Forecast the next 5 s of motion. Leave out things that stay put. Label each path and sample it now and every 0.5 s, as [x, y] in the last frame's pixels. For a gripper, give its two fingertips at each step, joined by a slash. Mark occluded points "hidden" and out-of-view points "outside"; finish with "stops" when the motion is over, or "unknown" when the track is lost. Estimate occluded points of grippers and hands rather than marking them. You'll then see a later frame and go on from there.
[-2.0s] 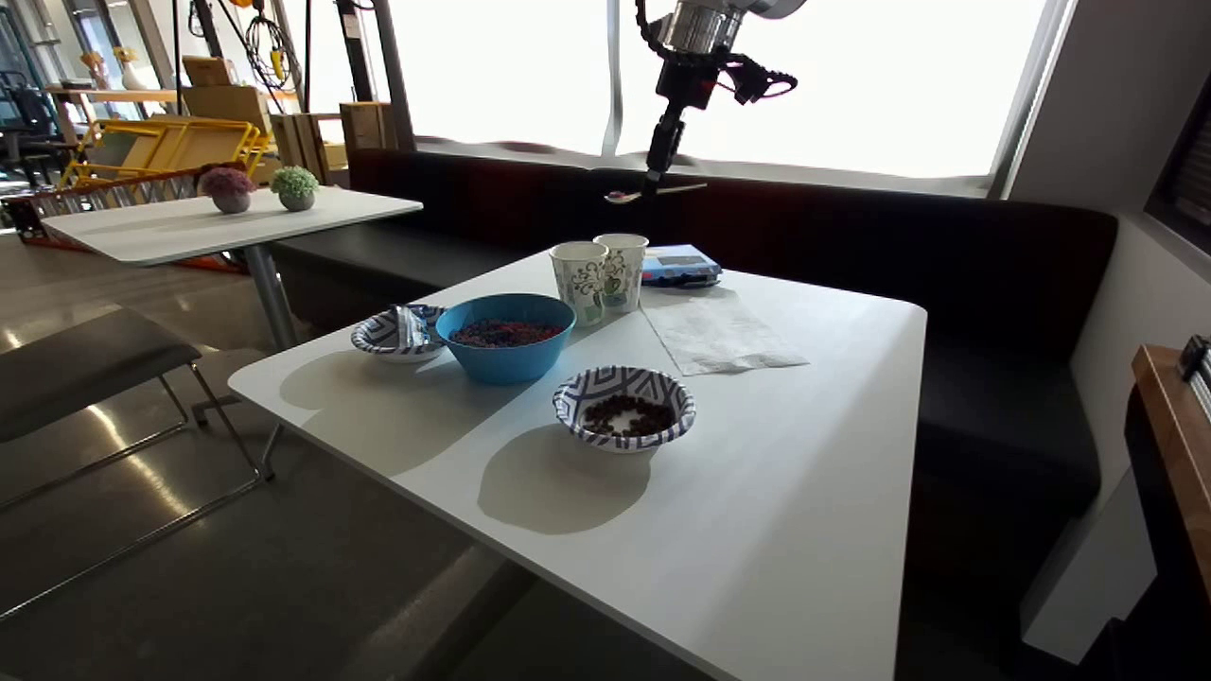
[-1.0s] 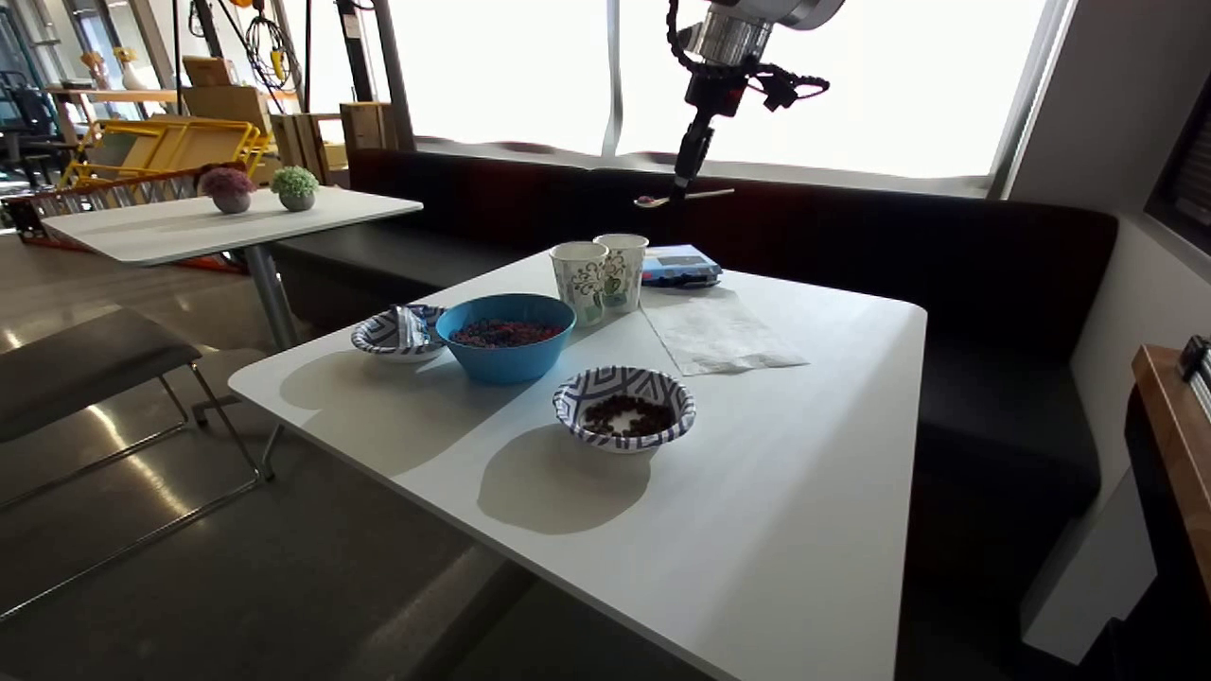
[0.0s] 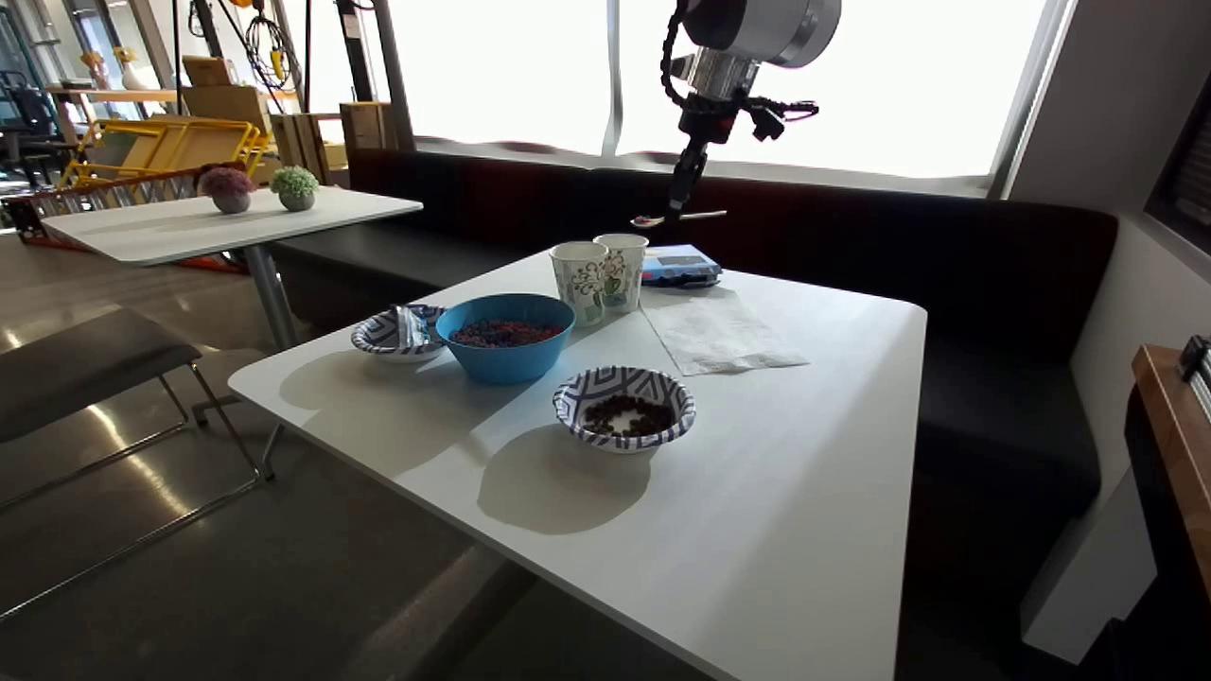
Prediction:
pale plastic spoon: [672, 218] [667, 219] [662, 220] [656, 222] [651, 223] [644, 219] [632, 210] [624, 208] [623, 208] [625, 209] [633, 212]
gripper: [673, 222]/[671, 224] [666, 227]/[665, 230] [665, 226]/[664, 229] [653, 224]/[652, 228] [648, 228]/[648, 231] [644, 223]/[644, 226] [632, 212]/[631, 215] [624, 211]/[622, 214] [623, 211]/[622, 214] [625, 212]/[624, 215] [633, 215]/[631, 218]

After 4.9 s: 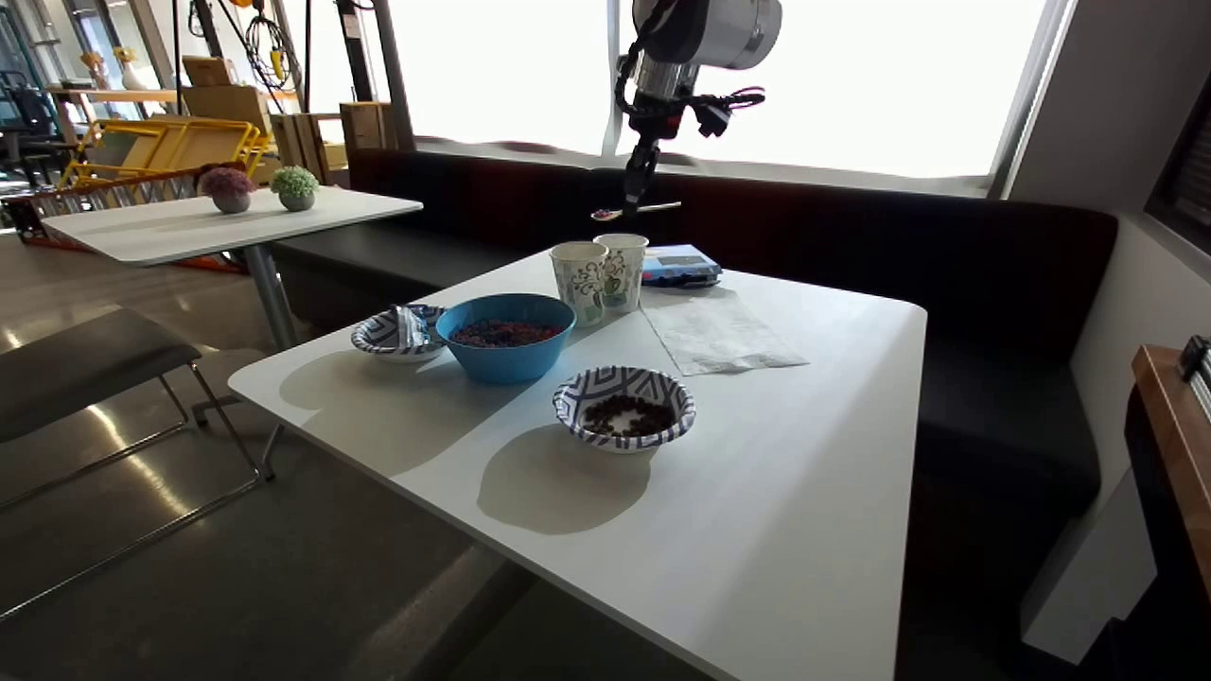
pale plastic spoon: [630, 210] [640, 217] [650, 224] [654, 225] [648, 222] [646, 219] [643, 216] [640, 211] [635, 201] [637, 190] [653, 177]
gripper: [631, 214]/[629, 217] [639, 221]/[637, 223] [649, 228]/[648, 231] [656, 227]/[655, 230] [647, 228]/[647, 232] [638, 231]/[640, 235] [647, 223]/[650, 227] [639, 210]/[644, 215] [630, 199]/[637, 203] [632, 186]/[639, 189] [651, 176]/[658, 179]

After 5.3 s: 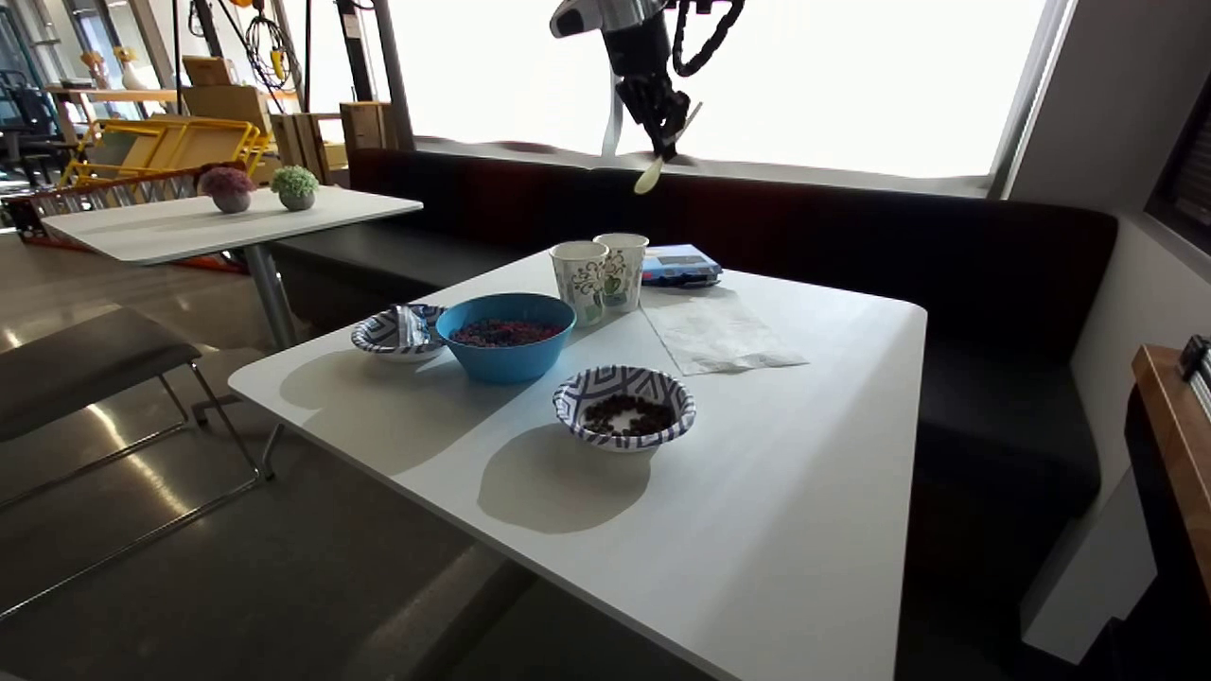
pale plastic spoon: [662, 157] [675, 197] [689, 236] [688, 244] [687, 251] [697, 270] [711, 290] [713, 305] [710, 320] stops
gripper: [662, 155]/[668, 158] [671, 191]/[676, 195] [682, 239]/[684, 243] [675, 239]/[677, 244] [675, 252]/[677, 257] [696, 273]/[698, 278] [714, 293]/[716, 297] [709, 311]/[711, 315] [701, 307]/[708, 319] [707, 262]/[721, 289] [740, 198]/[758, 222]

